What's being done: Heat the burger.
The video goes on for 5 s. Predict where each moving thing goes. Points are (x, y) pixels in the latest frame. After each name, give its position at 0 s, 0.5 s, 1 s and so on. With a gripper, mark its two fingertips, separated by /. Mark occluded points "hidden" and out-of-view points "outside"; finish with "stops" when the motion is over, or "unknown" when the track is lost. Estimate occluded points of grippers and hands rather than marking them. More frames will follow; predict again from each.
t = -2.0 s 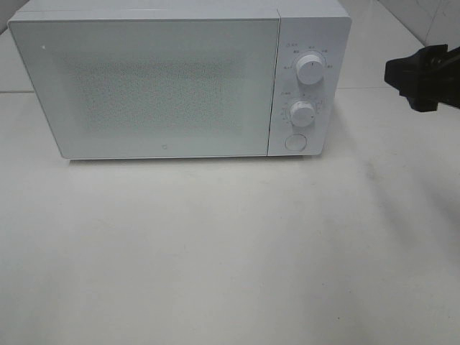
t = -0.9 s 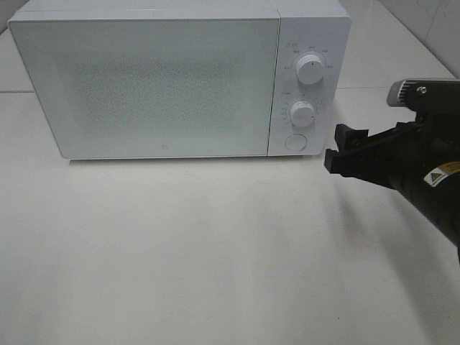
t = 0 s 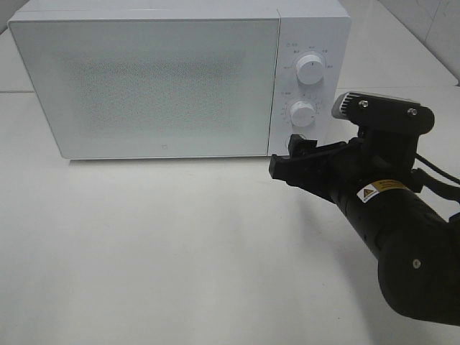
white microwave door: (155, 89) (155, 89) (155, 89) (155, 89) (155, 89) (155, 89) (155, 89) (155, 89) (155, 89) (137, 107) (114, 129)
black robot gripper: (313, 155)/(318, 156) (312, 156)/(314, 159) (310, 155)/(311, 158) (307, 150)/(308, 153) (304, 145)/(304, 149) (298, 146)/(298, 149) (294, 143)/(294, 147) stops

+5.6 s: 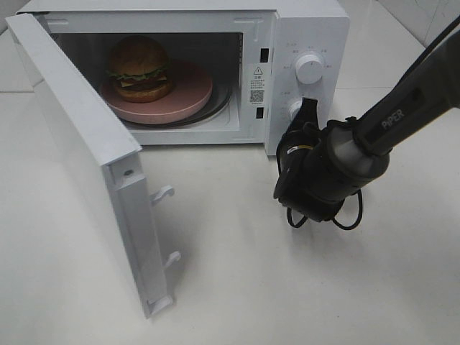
white microwave door: (88, 155) (67, 165) (63, 167) stops
black robot gripper: (292, 140)/(292, 144) (292, 140)/(292, 144) (291, 137)/(291, 141) (301, 146)/(302, 149) (307, 152)/(308, 155) (300, 175)/(300, 183) (313, 183)/(311, 198) (329, 173)/(328, 194) (336, 163)/(339, 188) (315, 145)/(319, 175) (273, 140)/(278, 171)

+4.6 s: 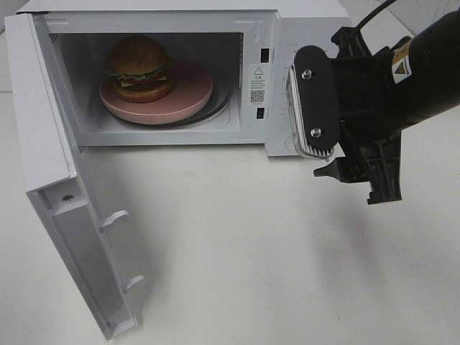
black robot gripper: (309, 141)/(313, 172) (264, 140)/(269, 171) (221, 124)/(225, 153) (196, 113)/(200, 139) (181, 105)/(184, 131) (170, 101)/(174, 126) (163, 102)/(165, 126) (157, 102)/(159, 125) (155, 107)/(157, 129) (158, 106)/(159, 126) (154, 112)/(154, 125)

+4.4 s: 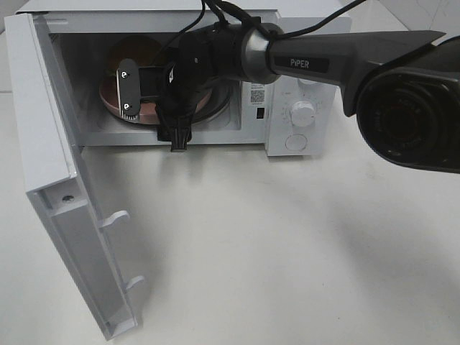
pink plate: (156, 91) (156, 91) (157, 92) (160, 92) (161, 95) (164, 99) (173, 105) (194, 116) (221, 132) (250, 146) (285, 157)
burger: (139, 70) (139, 70) (139, 70) (141, 71) (140, 74) (141, 77) (150, 80) (169, 89) (194, 103) (221, 115) (253, 118)
black robot gripper: (158, 105)/(160, 127) (155, 111)/(155, 125) (155, 116)/(153, 125) (158, 118)/(158, 125) (160, 122)/(160, 130) (163, 129)/(164, 137) (168, 137)/(169, 145) (187, 152)/(188, 160) (216, 171)/(217, 180) (244, 189)/(245, 201) (272, 209)/(273, 225)

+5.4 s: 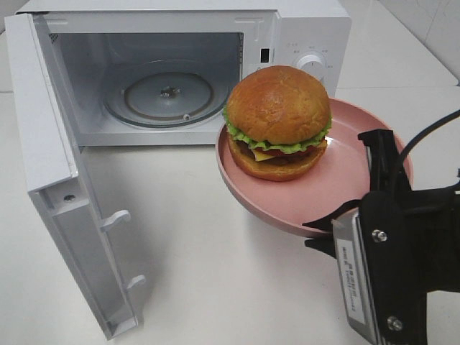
pink plate: (314, 167) (348, 183) (413, 185) (453, 177) (459, 179) (459, 188) (459, 198) (459, 214) (459, 234) (459, 247) (459, 257)
burger: (277, 123) (311, 134) (378, 134) (427, 126) (459, 134) hidden hidden hidden hidden hidden hidden
black robot gripper: (303, 224)/(305, 243) (346, 247)/(349, 267) (403, 242)/(404, 264) (436, 224)/(430, 244) (459, 221)/(457, 239) (459, 227)/(459, 245) (459, 234)/(459, 250) (459, 241)/(459, 256) (459, 252)/(459, 266) (449, 260)/(446, 273) (437, 265)/(432, 277)

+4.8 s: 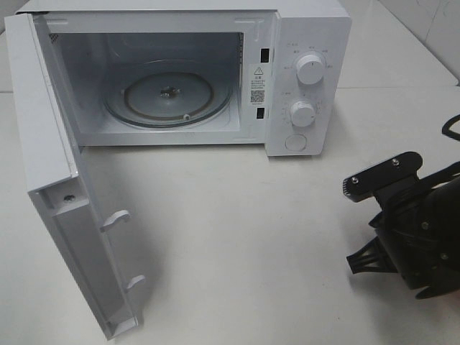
black robot gripper: (442, 265)/(438, 277) (429, 265)/(423, 277) (422, 249)/(402, 268) (416, 230)/(383, 259) (442, 227)/(413, 259) outside outside outside outside outside outside

